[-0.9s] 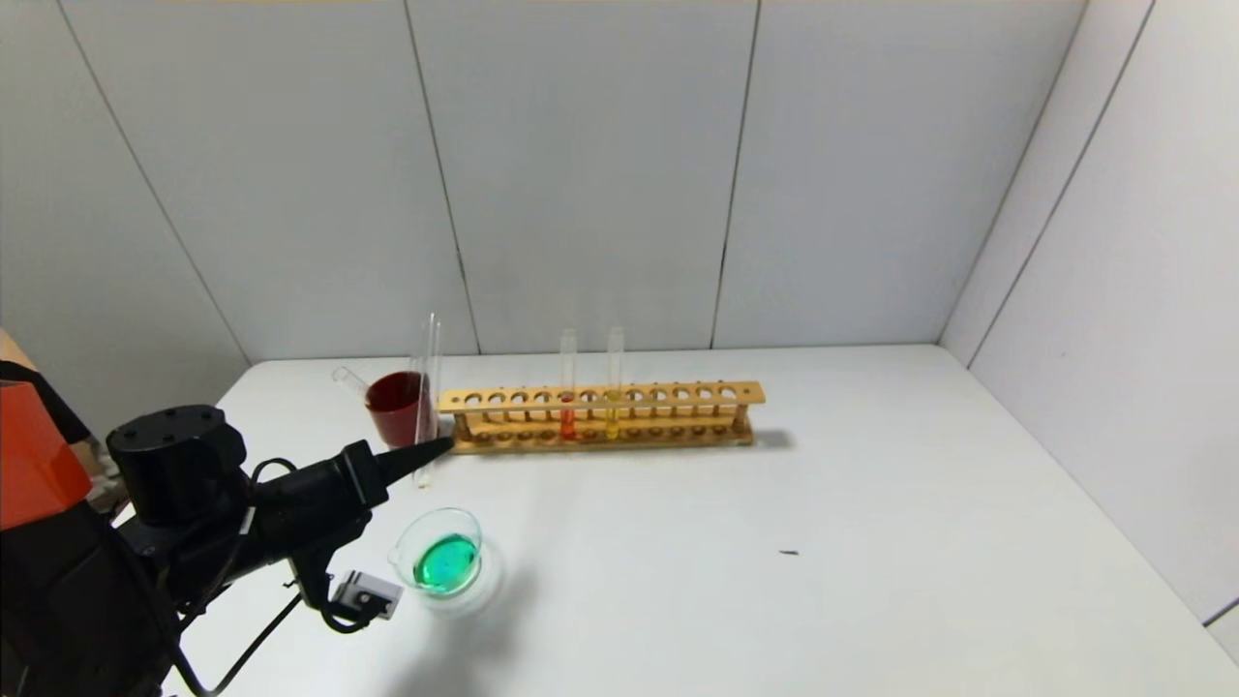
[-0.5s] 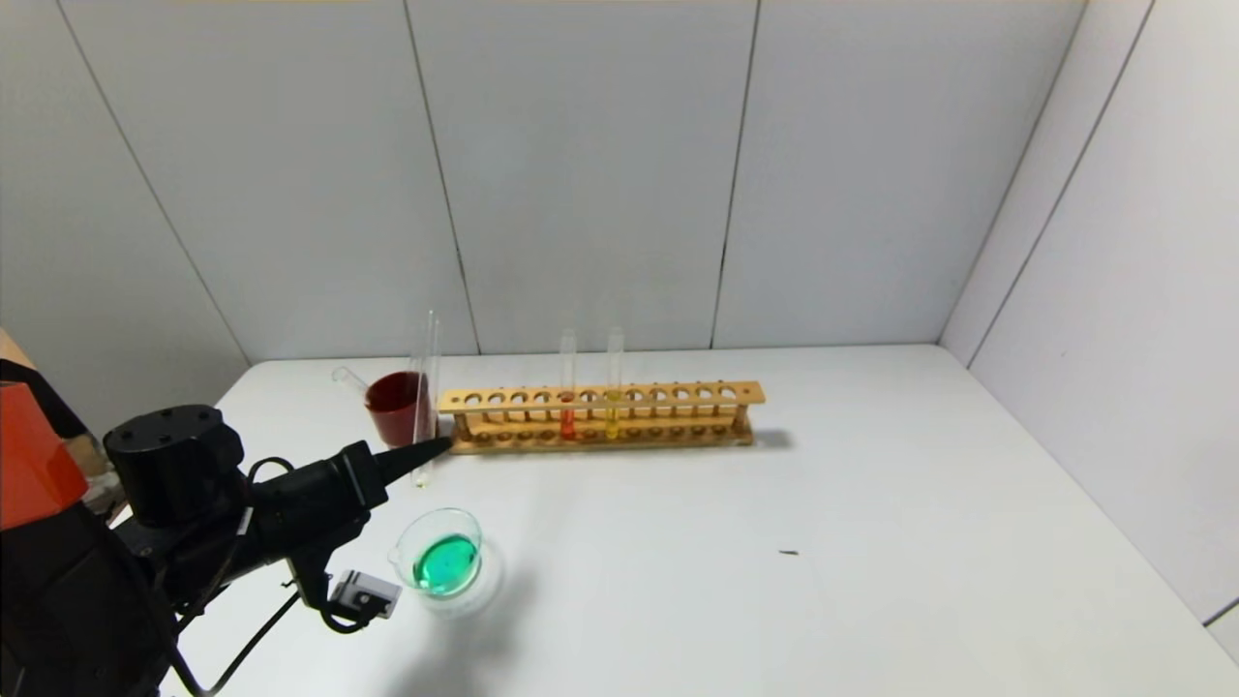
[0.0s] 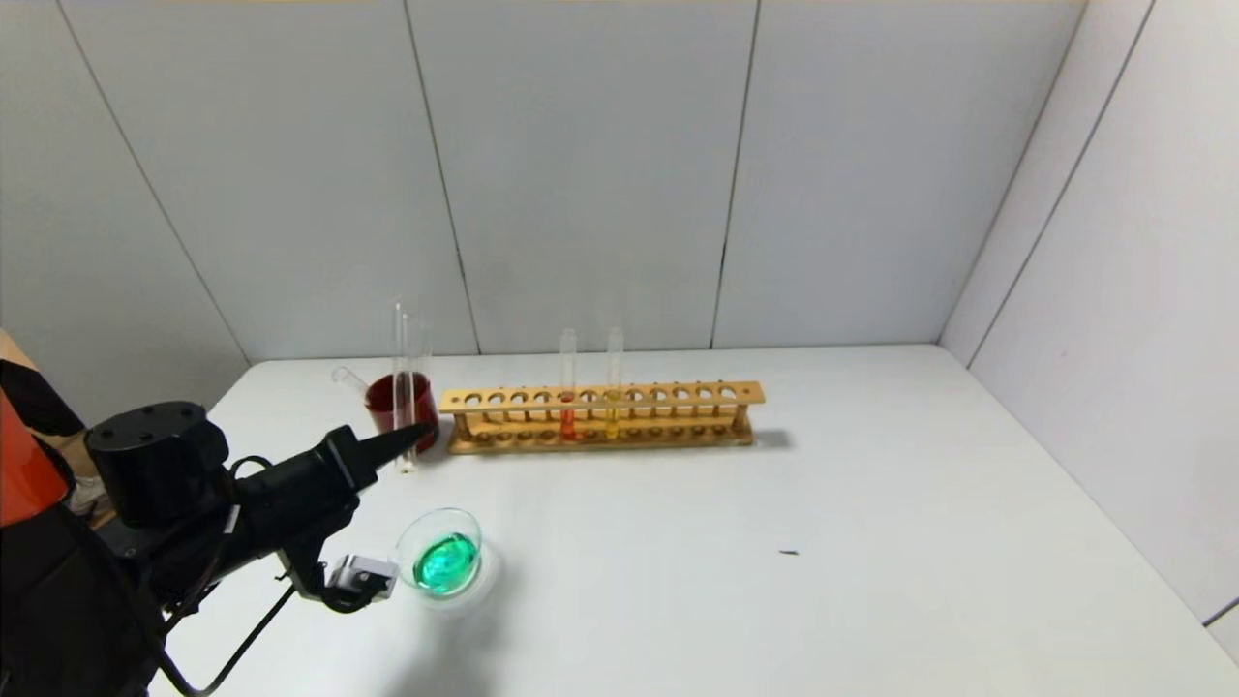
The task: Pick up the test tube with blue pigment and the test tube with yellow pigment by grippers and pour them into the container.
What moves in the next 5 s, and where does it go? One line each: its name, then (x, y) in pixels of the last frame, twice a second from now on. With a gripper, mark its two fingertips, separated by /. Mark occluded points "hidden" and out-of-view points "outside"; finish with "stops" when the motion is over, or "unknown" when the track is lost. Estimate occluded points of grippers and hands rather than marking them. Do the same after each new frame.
clear glass test tube: (403, 387) (376, 298) (363, 261) (370, 301) (378, 331) (385, 361) (389, 384) (390, 394) (391, 404) stops
robot's left gripper: (423, 426)/(417, 432) (366, 312)/(370, 325) (311, 153)/(330, 161) (362, 255)/(379, 255) (364, 296)/(379, 296) (370, 310)/(383, 310) (374, 317)/(406, 318) (345, 302)/(428, 306) (255, 228)/(369, 239) outside outside

